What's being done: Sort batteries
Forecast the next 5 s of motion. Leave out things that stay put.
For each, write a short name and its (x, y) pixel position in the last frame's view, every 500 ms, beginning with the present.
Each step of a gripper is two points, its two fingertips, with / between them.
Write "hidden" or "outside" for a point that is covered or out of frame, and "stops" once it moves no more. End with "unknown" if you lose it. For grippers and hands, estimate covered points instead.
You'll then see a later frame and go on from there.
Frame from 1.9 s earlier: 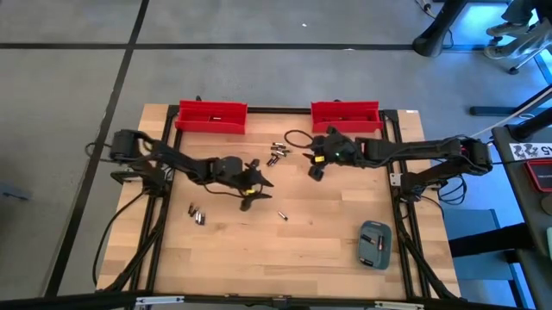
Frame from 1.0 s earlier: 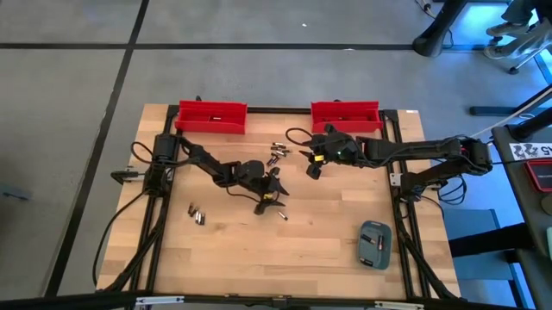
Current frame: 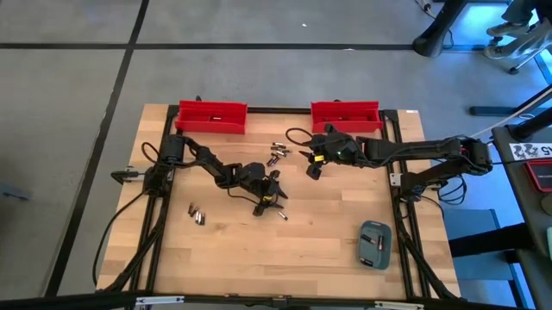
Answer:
robot's left gripper: (287, 201)/(283, 210) (287, 202)/(283, 211) (287, 204)/(282, 212) (287, 212)/(282, 220) (283, 215)/(282, 217) (268, 164)/(268, 165) (210, 108)/(211, 109) (205, 116)/(206, 117) (208, 116)/(209, 116) stops

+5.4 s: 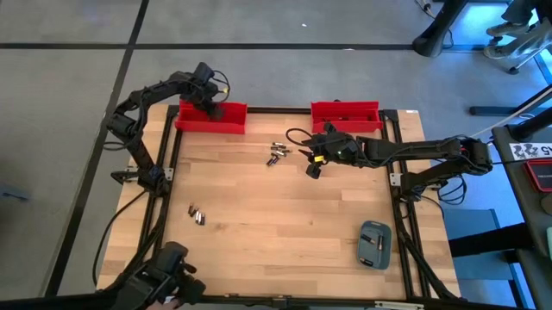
black and copper battery: (277, 148) (277, 148) (277, 148) (277, 148) (277, 148) (277, 148) (274, 148) (267, 154) (258, 164) hidden hidden
robot's left gripper: (209, 111)/(214, 115) (204, 90)/(211, 94) (221, 119)/(225, 124) (231, 150)/(233, 154) (232, 147)/(234, 151) (232, 140)/(234, 144) (232, 140)/(234, 144) (232, 142)/(234, 146) (232, 145)/(234, 149) (232, 153)/(234, 157) (227, 157)/(229, 161)
robot's right gripper: (299, 150)/(302, 142) (299, 150)/(302, 142) (290, 157)/(292, 149) (288, 154)/(291, 146) (289, 154)/(290, 144) (291, 155)/(292, 150) (299, 156)/(299, 156) (304, 155)/(304, 154) (264, 163)/(266, 156) (245, 173)/(250, 161) (237, 195)/(240, 182)

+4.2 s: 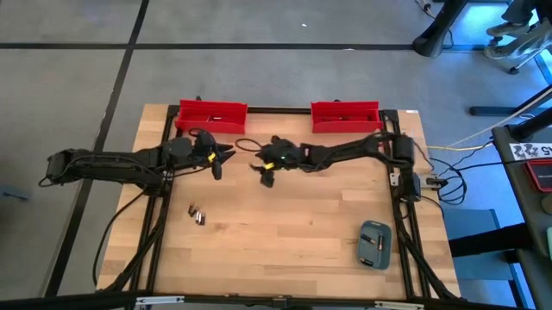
robot's left gripper: (233, 147)/(235, 151) (230, 154)/(232, 158) (227, 158)/(230, 163) (227, 165)/(230, 169) (222, 166)/(225, 169) (221, 163)/(224, 167) (224, 161)/(227, 165) stops
robot's right gripper: (252, 168)/(255, 157) (243, 180)/(247, 168) (230, 200)/(233, 187) (217, 196)/(221, 187) (229, 194)/(229, 192) (257, 186)/(257, 185) (292, 148)/(292, 147) (326, 120)/(327, 120) (336, 114)/(336, 113) (337, 120)/(338, 119) (341, 118)/(343, 115)

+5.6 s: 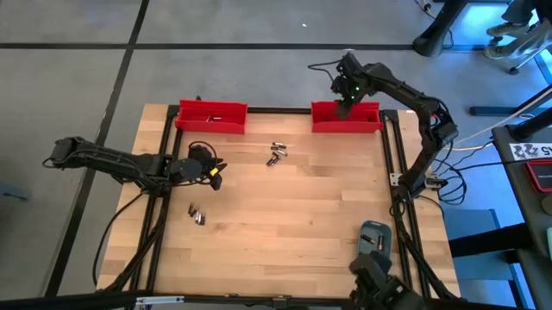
silver and black battery: (282, 153) (282, 153) (282, 153) (282, 153) (282, 153) (282, 153) (282, 153) (282, 153) (282, 153) (283, 153) (285, 167)
robot's left gripper: (224, 160)/(227, 163) (224, 160)/(227, 163) (225, 157)/(228, 161) (234, 149)/(237, 153) (244, 155)/(247, 159) (246, 158)/(249, 162) (245, 155)/(248, 159) (245, 155)/(248, 159) (245, 155)/(248, 159) (245, 155)/(248, 159) (248, 159)/(251, 164)
robot's right gripper: (340, 110)/(345, 102) (299, 153)/(300, 146) (276, 181)/(276, 174) (270, 176)/(270, 169) (276, 166)/(278, 159) (281, 161)/(283, 155) (281, 164)/(285, 151) (281, 163)/(284, 152) (285, 156)/(287, 150) (288, 159)/(289, 158) (291, 167)/(292, 167)

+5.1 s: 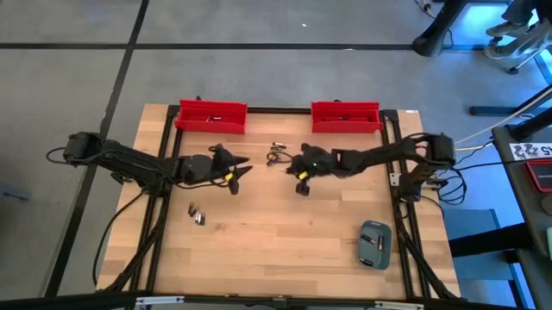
silver and black battery: (285, 171) (268, 172) (266, 169) (266, 168) (267, 168) (266, 169) (266, 171) hidden hidden hidden hidden
robot's left gripper: (249, 160)/(252, 166) (258, 159)/(261, 174) (260, 158)/(262, 174) (267, 159)/(268, 175) (269, 162)/(270, 175) (270, 170)/(270, 171) (270, 174)/(270, 175) (259, 166)/(260, 168) (228, 133)/(229, 134) (210, 106)/(211, 106) (209, 115)/(209, 115)
robot's right gripper: (286, 171)/(286, 171) (268, 175)/(268, 174) (266, 172)/(266, 171) (267, 170)/(267, 168) (267, 170)/(267, 169) (267, 172)/(267, 170) (267, 175)/(266, 170) (268, 162)/(271, 149) (280, 148)/(285, 135) (277, 155)/(281, 143) (277, 155)/(281, 143)

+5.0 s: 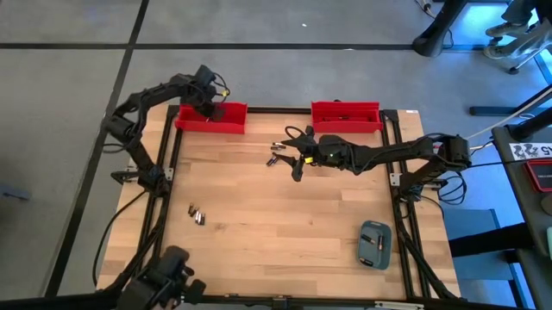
robot's left gripper: (209, 115)/(209, 115) (206, 119)/(207, 119) (204, 113)/(210, 116) (200, 95)/(207, 99) (208, 126)/(212, 129) (221, 173)/(222, 174) (205, 203)/(205, 203) (194, 206)/(198, 208) (186, 208)/(194, 209) (187, 207)/(192, 208) (192, 199)/(193, 199)
robot's right gripper: (277, 155)/(281, 143) (277, 155)/(281, 143) (277, 155)/(281, 143) (277, 155)/(281, 143) (276, 158)/(280, 146) (273, 189)/(274, 176) (265, 186)/(267, 173) (265, 166)/(269, 153) (268, 155)/(270, 143) (268, 160)/(269, 148) (273, 155)/(274, 143)

